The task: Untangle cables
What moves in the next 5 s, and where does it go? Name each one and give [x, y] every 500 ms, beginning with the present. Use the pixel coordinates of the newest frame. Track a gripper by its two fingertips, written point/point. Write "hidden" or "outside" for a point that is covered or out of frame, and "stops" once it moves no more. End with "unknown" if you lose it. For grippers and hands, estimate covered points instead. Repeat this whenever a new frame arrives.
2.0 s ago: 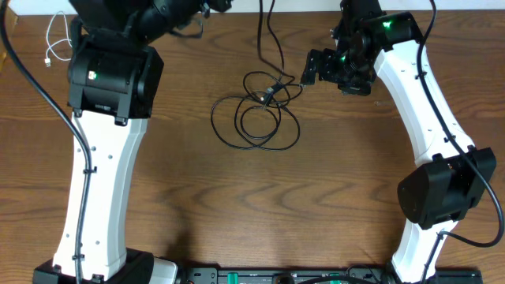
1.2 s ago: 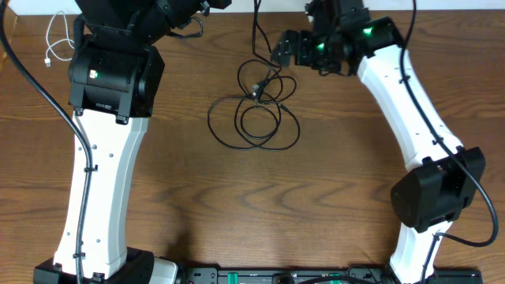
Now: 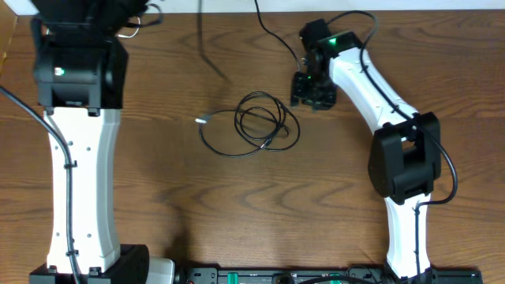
black USB cable: [235, 43] [216, 36] [193, 46] [173, 48] [133, 59] [99, 85] [76, 109] [66, 132] [63, 140] stops
right gripper: [294, 103]/[315, 108] [296, 96]/[332, 101] [283, 96]/[319, 100] [275, 96]/[308, 100] [275, 96]/[308, 100] [267, 102]/[301, 104] stops

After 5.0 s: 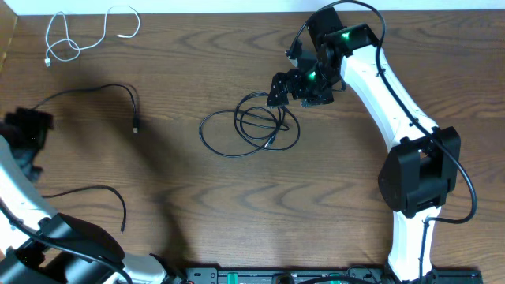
black USB cable: [63, 140] [61, 140] [60, 140] [61, 137] [66, 122] [69, 109] [69, 107] [75, 112] stops
left gripper: [50, 121]/[39, 173] [91, 159]/[83, 198] [102, 171]/[98, 201] [97, 175]/[97, 180] [95, 139]/[95, 144] [95, 109]/[96, 114] [104, 104]/[106, 110] [118, 108]/[122, 114] [111, 112]/[113, 118] [118, 108]/[125, 122] [124, 105]/[130, 119]
right gripper: [270, 104]/[304, 105] [270, 104]/[303, 104] [269, 102]/[302, 102] [267, 102]/[301, 101] [267, 101]/[300, 100] [267, 101]/[300, 100] [265, 105]/[298, 103] [256, 112]/[287, 109] [253, 115]/[285, 110] stops

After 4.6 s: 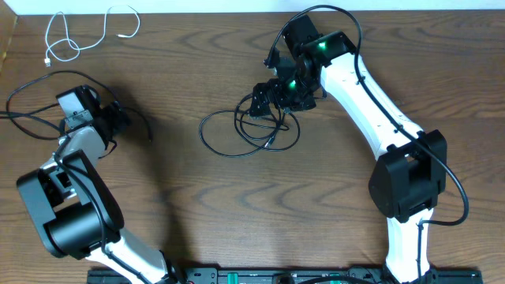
black USB cable: [76, 112] [76, 112] [77, 112] [77, 112] [78, 112] [80, 113] [89, 113] [93, 112] stops
left gripper: [121, 107]/[128, 122] [125, 105]/[131, 118] [129, 103]/[133, 114] [133, 101]/[138, 112] [142, 104]/[147, 115] [145, 103]/[150, 115] [150, 94]/[146, 132] [149, 83]/[138, 140] [118, 97]/[108, 144] [80, 118]/[72, 148] [65, 125]/[59, 148]

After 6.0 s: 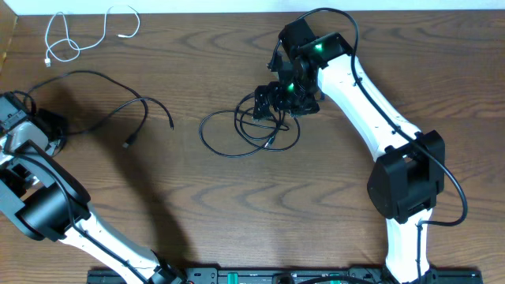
black USB cable: [95, 107] [94, 107] [94, 107] [94, 107] [94, 107] [93, 108] [90, 111] [83, 119] [80, 131] stops
left gripper: [65, 123]/[62, 142] [73, 83]/[78, 100] [81, 42]/[95, 58] [93, 41]/[106, 57] [105, 50]/[117, 66] [109, 58]/[119, 73] [100, 63]/[109, 76] [91, 66]/[97, 80] [89, 79]/[83, 103] [73, 92]/[68, 135] [73, 113]/[65, 157]
right gripper: [257, 118]/[291, 115] [252, 119]/[286, 116] [246, 120]/[281, 117] [246, 123]/[281, 120] [248, 127]/[282, 123] [248, 129]/[283, 125] [247, 129]/[283, 124] [250, 128]/[283, 124] stops

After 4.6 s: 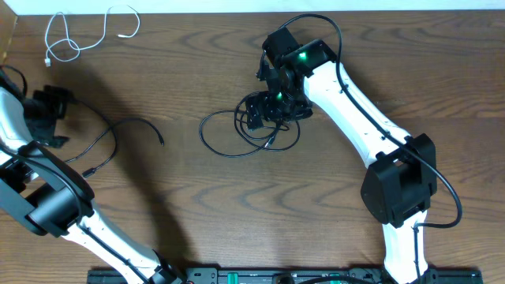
black USB cable: [80, 135] [80, 135] [80, 135] [80, 135] [80, 135] [80, 135] [82, 128] [83, 122] stops
left gripper: [69, 95]/[65, 142] [74, 118]/[65, 160] [86, 124]/[82, 165] [97, 131]/[99, 170] [106, 137]/[111, 173] [106, 139]/[107, 169] [103, 137]/[101, 165] [101, 133]/[95, 165] [111, 122]/[99, 160] [125, 114]/[108, 153] [153, 95]/[156, 119]
right gripper: [251, 128]/[285, 120] [251, 129]/[285, 120] [250, 129]/[284, 120] [249, 130]/[283, 121] [248, 131]/[281, 122] [244, 135]/[277, 124] [243, 136]/[275, 125] [242, 135]/[274, 124] [235, 130]/[254, 126] [250, 117]/[275, 115] [287, 98]/[322, 99]

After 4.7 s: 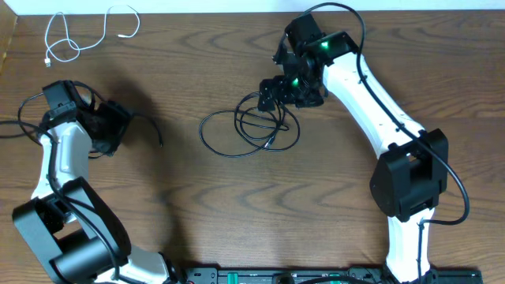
left gripper: [130, 114]/[112, 151] [169, 83]/[185, 98] [220, 100]/[226, 109] [243, 109]/[243, 116] [243, 109]/[243, 116] [243, 109]/[243, 116] [244, 108]/[244, 116] [246, 104]/[246, 113] [256, 109]/[227, 146] [252, 113]/[233, 145] [255, 110]/[238, 141]
right gripper: [262, 110]/[297, 106] [303, 91]/[339, 95] [313, 86]/[349, 94] [312, 87]/[349, 94] [312, 87]/[349, 94] [312, 87]/[349, 94] [311, 86]/[348, 94] [306, 82]/[341, 95] [303, 82]/[338, 95] stops

